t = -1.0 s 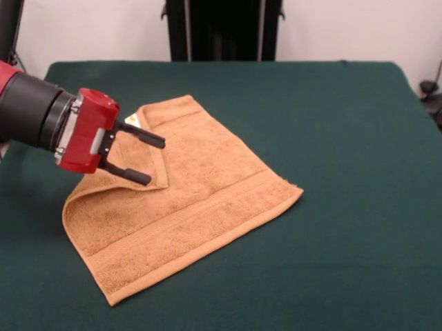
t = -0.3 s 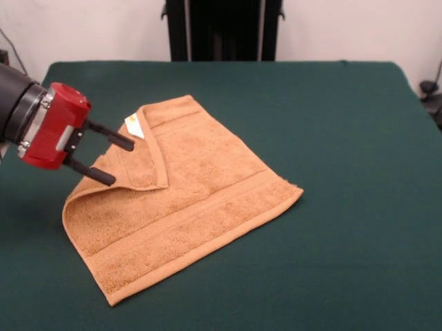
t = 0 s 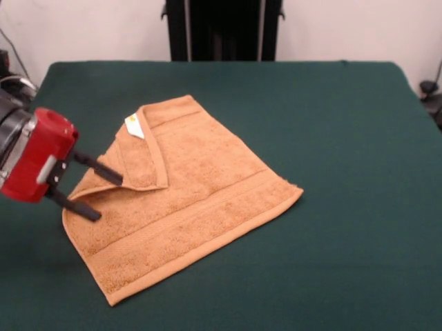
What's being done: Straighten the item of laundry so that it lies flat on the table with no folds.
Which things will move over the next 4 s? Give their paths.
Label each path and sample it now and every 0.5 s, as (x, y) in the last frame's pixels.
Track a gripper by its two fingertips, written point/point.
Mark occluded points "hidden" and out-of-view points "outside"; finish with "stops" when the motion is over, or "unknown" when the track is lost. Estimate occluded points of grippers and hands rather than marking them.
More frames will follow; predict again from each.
gripper: (119, 176)/(103, 203) (151, 251)/(132, 277) (144, 225)/(130, 250) (55, 171)/(44, 196) (42, 145)/(32, 170) (89, 155)/(76, 181) (152, 177)/(136, 204) (163, 183)/(148, 209) (128, 183)/(113, 208)

